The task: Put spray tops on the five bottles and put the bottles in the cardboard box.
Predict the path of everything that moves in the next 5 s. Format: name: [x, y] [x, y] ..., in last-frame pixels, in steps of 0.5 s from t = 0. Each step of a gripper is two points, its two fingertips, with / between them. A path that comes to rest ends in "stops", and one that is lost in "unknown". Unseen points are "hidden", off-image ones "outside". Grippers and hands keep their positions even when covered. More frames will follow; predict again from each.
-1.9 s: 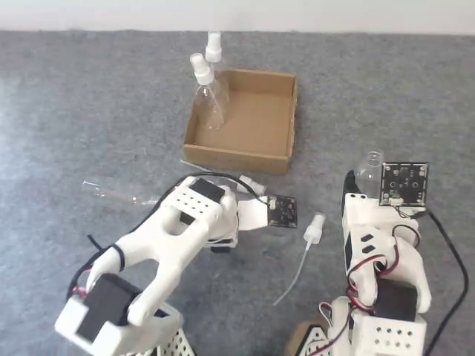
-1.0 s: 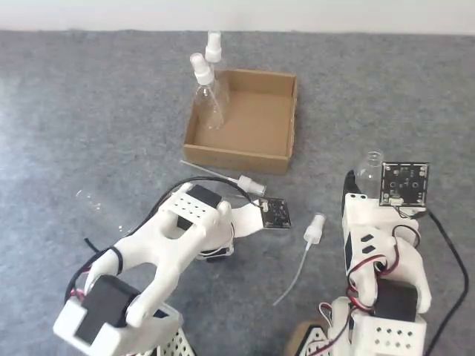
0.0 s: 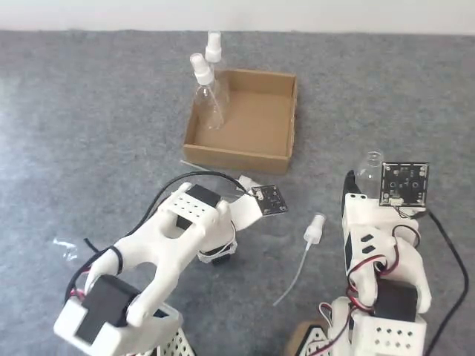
clear plastic bottle: [368, 182] [368, 182] [361, 184] [342, 187] [320, 189] [308, 191] [297, 192] [287, 193] [275, 195] [262, 198] [250, 202]
white spray top with tube: hidden hidden hidden hidden hidden [206, 186] [200, 187] [189, 186] [168, 179] [147, 173] [132, 168]
clear plastic bottle: [91, 251] [81, 292] [78, 299] [79, 295] [79, 295] [79, 295] [79, 295] [79, 295] hidden hidden hidden
left gripper: [198, 234]/[204, 241] [199, 229]/[205, 237] [201, 218]/[208, 227] [205, 203]/[213, 212] [207, 188]/[218, 196] [205, 177]/[219, 183] [197, 172]/[215, 178] [184, 169]/[206, 174] [156, 163]/[180, 165] [128, 158]/[155, 155] [108, 153]/[137, 148]
right gripper: [351, 170]/[386, 171] [351, 170]/[386, 171] [343, 172]/[378, 172] [323, 176]/[358, 173] [302, 181]/[336, 175] [289, 184]/[325, 177] [278, 186]/[314, 178] [266, 188]/[302, 177] [253, 193]/[287, 178] [240, 197]/[271, 178] [227, 203]/[256, 180]

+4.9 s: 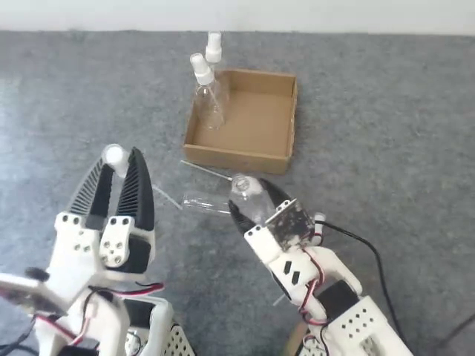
clear plastic bottle: [252, 200] [239, 211] [230, 218] [228, 220] [226, 221] [226, 221] [227, 221] [231, 218] [232, 217] [237, 213] [244, 208]
white spray top with tube: [131, 168] [140, 167] [150, 168] [160, 168] [166, 166] [171, 167] [178, 172] [182, 173] [191, 177] [205, 182] [214, 185]
left gripper: [106, 154]/[135, 148] [114, 152]/[144, 147] [123, 151]/[154, 147] [134, 149]/[164, 146] [142, 147]/[172, 143] [149, 148]/[178, 146] [158, 153]/[186, 151] [163, 155]/[189, 154] [175, 159]/[200, 160] [192, 161]/[216, 166] [202, 165]/[226, 171]
right gripper: [229, 200]/[259, 178] [215, 214]/[242, 187] [206, 223]/[231, 194] [205, 225]/[229, 196] [203, 227]/[227, 197] [203, 227]/[227, 197] [204, 226]/[228, 197] [207, 223]/[232, 194] [208, 222]/[233, 194] [213, 218]/[238, 190] [219, 213]/[244, 184]

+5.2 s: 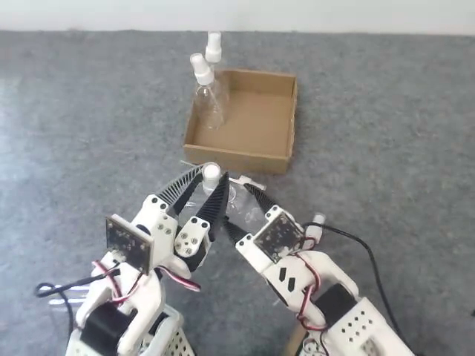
clear plastic bottle: [244, 208] [249, 205] [253, 203] [254, 203] [255, 203] [254, 203] [254, 204] [254, 205] [254, 205] [250, 209] [248, 210]
white spray top with tube: [215, 185] [218, 186] [223, 187] [229, 189] [235, 187] [240, 182] [240, 183] [240, 184] [240, 184] [237, 187] [239, 190]
left gripper: [204, 165]/[227, 171] [206, 166]/[229, 172] [210, 169]/[234, 175] [217, 172]/[241, 180] [220, 174]/[247, 184] [222, 177]/[255, 192] [191, 164]/[225, 173] [159, 152]/[195, 154] [150, 149]/[184, 147] [174, 158]/[205, 162] [194, 164]/[224, 173]
right gripper: [220, 213]/[245, 184] [224, 209]/[249, 180] [227, 206]/[253, 178] [228, 206]/[256, 178] [229, 203]/[258, 178] [227, 200]/[258, 177] [227, 201]/[258, 178] [228, 202]/[258, 179] [228, 202]/[258, 179] [225, 206]/[254, 182] [224, 208]/[254, 183]

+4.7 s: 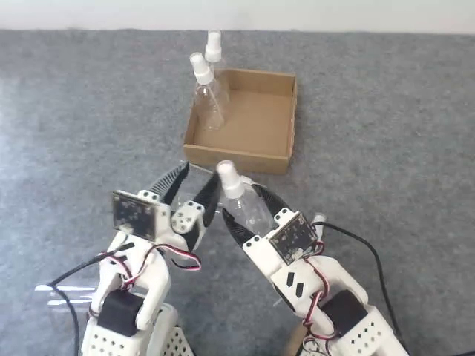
clear plastic bottle: [247, 211] [249, 210] [249, 209] [247, 210] [247, 211] [250, 211] [252, 212] [255, 211] [256, 193] [257, 181] [258, 170]
white spray top with tube: [235, 189] [242, 191] [246, 193] [244, 195] [243, 196] [245, 196] [247, 196] [249, 194] [257, 182] [264, 176] [269, 172]
left gripper: [188, 162]/[217, 171] [199, 164]/[229, 174] [194, 163]/[225, 172] [165, 158]/[196, 162] [145, 161]/[176, 161] [142, 169]/[172, 168] [140, 169]/[169, 167] [132, 169]/[161, 167] stops
right gripper: [223, 208]/[252, 184] [225, 208]/[255, 183] [227, 208]/[256, 183] [226, 210]/[255, 186] [226, 210]/[255, 186] [229, 210]/[258, 187] [231, 211]/[260, 187] [232, 208]/[262, 185] [234, 196]/[270, 170] [236, 186]/[277, 159] [236, 179]/[274, 150]

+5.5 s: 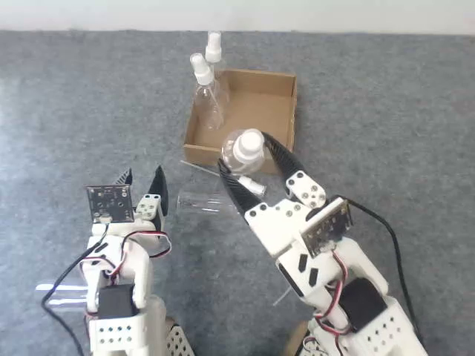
clear plastic bottle: [242, 154] [229, 145] [215, 136] [201, 125] [195, 119] [203, 108] [205, 112] [210, 118] [210, 131] [200, 143] [200, 147]
white spray top with tube: [247, 148] [230, 132] [213, 116] [194, 102] [188, 94] [200, 81] [203, 85] [208, 91] [207, 105] [194, 120] [195, 124]
clear bottle with spray top: [207, 94] [207, 94] [207, 94] [207, 94] [207, 94] [207, 94] [207, 94] [207, 94] [207, 96] [204, 102] [203, 104]
clear bottle with spray top: [215, 73] [215, 73] [215, 73] [215, 73] [215, 73] [215, 73] [215, 73] [215, 73] [214, 74] [208, 80] [206, 82]
left gripper: [131, 168]/[160, 165] [127, 168]/[156, 165] [123, 169]/[152, 165] [120, 169]/[149, 165] [119, 169]/[148, 165] [112, 171]/[140, 166] [105, 173]/[134, 166] stops
right gripper: [219, 158]/[260, 131] [206, 144]/[245, 119] [192, 131]/[229, 106] [178, 119]/[212, 96] [174, 114]/[209, 93] [180, 99]/[218, 85] [183, 103]/[221, 89] [189, 107]/[225, 93] [190, 120]/[223, 107] [180, 134]/[211, 117] [181, 139]/[210, 122]

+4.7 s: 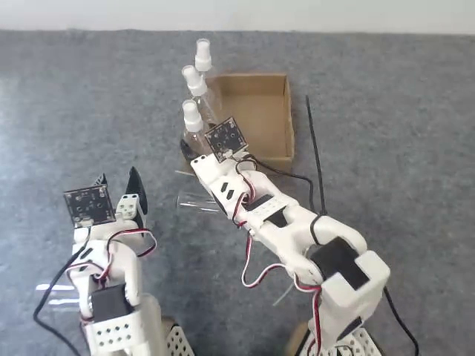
right gripper: [181, 139]/[210, 122] [181, 139]/[210, 122] [180, 139]/[210, 122] [182, 140]/[211, 122] [185, 143]/[216, 124] [189, 147]/[222, 126] [192, 148]/[226, 126] [195, 149]/[228, 128] [197, 151]/[231, 130] [199, 153]/[233, 132] [201, 153]/[235, 133]

